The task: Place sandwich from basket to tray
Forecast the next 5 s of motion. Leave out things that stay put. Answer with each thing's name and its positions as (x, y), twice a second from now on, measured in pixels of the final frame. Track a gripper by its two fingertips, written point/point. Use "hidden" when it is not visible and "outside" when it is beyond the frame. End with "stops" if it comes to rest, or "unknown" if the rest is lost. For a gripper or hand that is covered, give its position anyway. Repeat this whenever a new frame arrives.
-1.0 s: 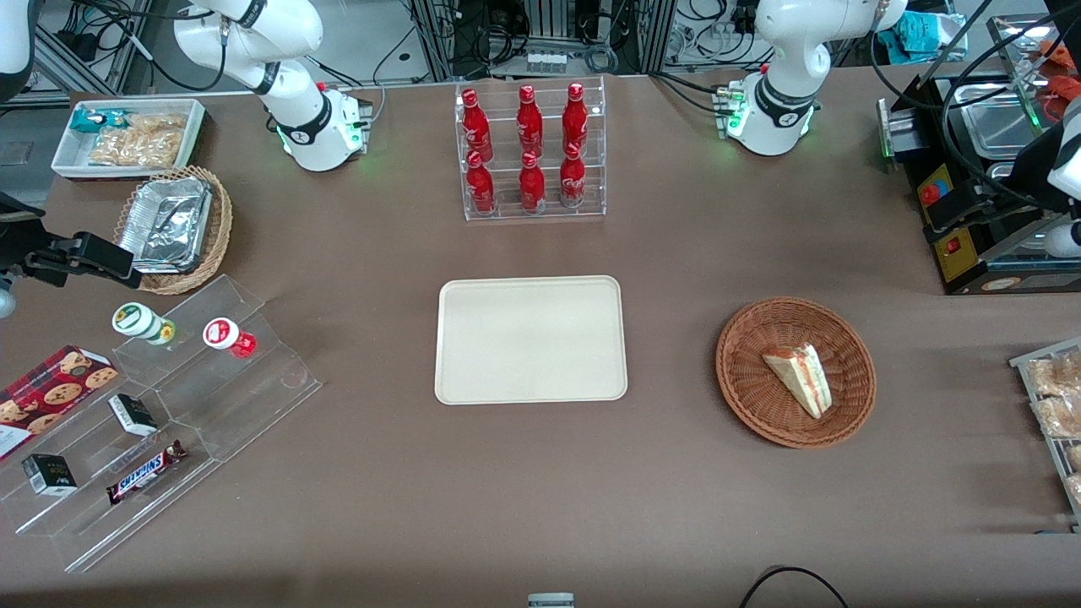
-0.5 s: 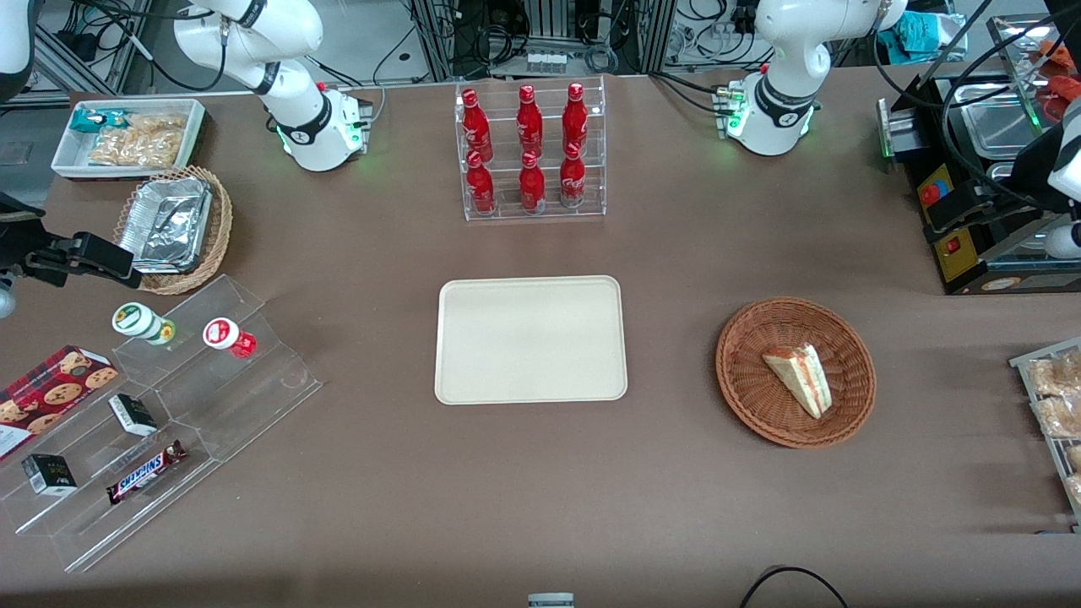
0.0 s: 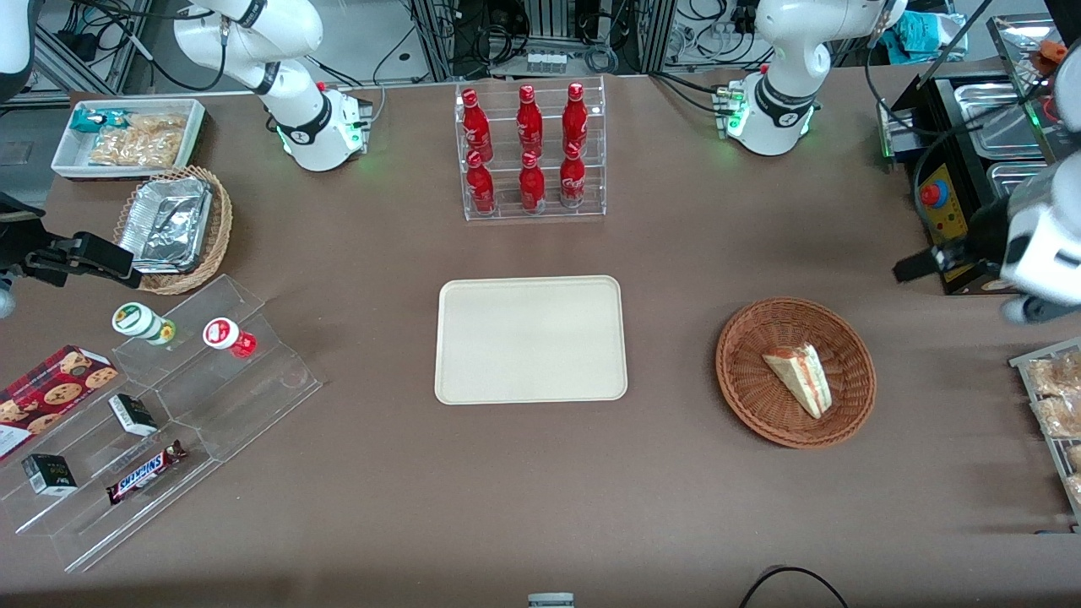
wedge sandwich: (801, 377) (801, 377) (801, 377) (796, 378) (791, 380) (776, 380) (669, 360) (562, 341) (541, 336) (536, 333) (532, 331)
right gripper: (1024, 301)/(1051, 304) (897, 375)/(924, 368) (821, 383)/(847, 368) (797, 386)/(820, 370) (789, 388)/(811, 373) (773, 389)/(793, 374) (663, 371)/(685, 362) (553, 352)/(576, 350) (541, 347)/(568, 345) (547, 344)/(579, 341) (579, 335)/(614, 332)

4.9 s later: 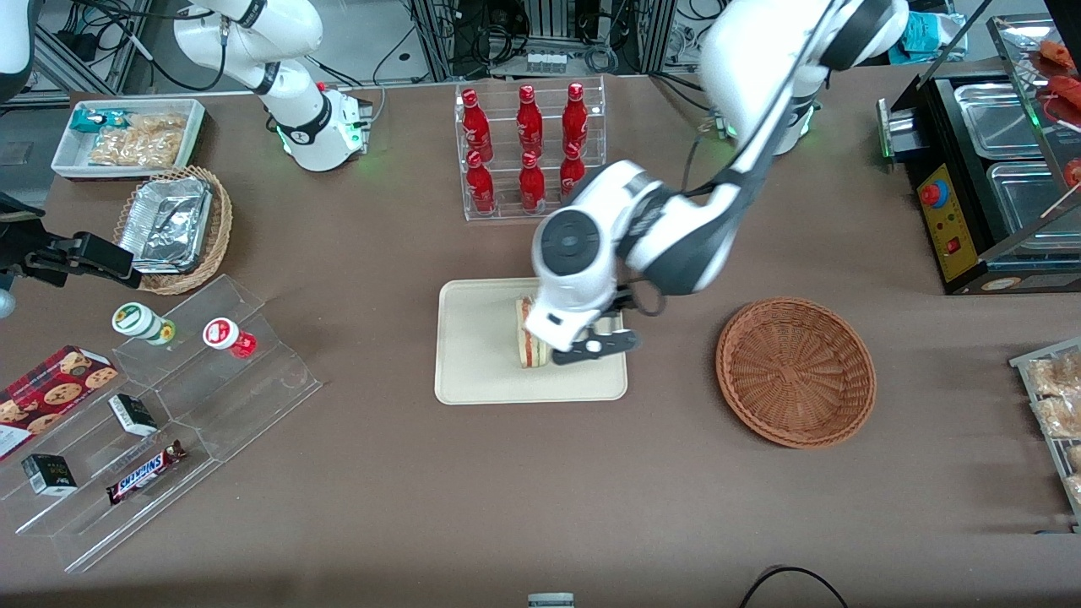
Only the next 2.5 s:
right gripper: (552, 341)/(588, 338) (707, 305)/(741, 304) (845, 273)/(879, 273) (907, 260)/(937, 260) (935, 254)/(965, 254) (951, 252)/(981, 252)

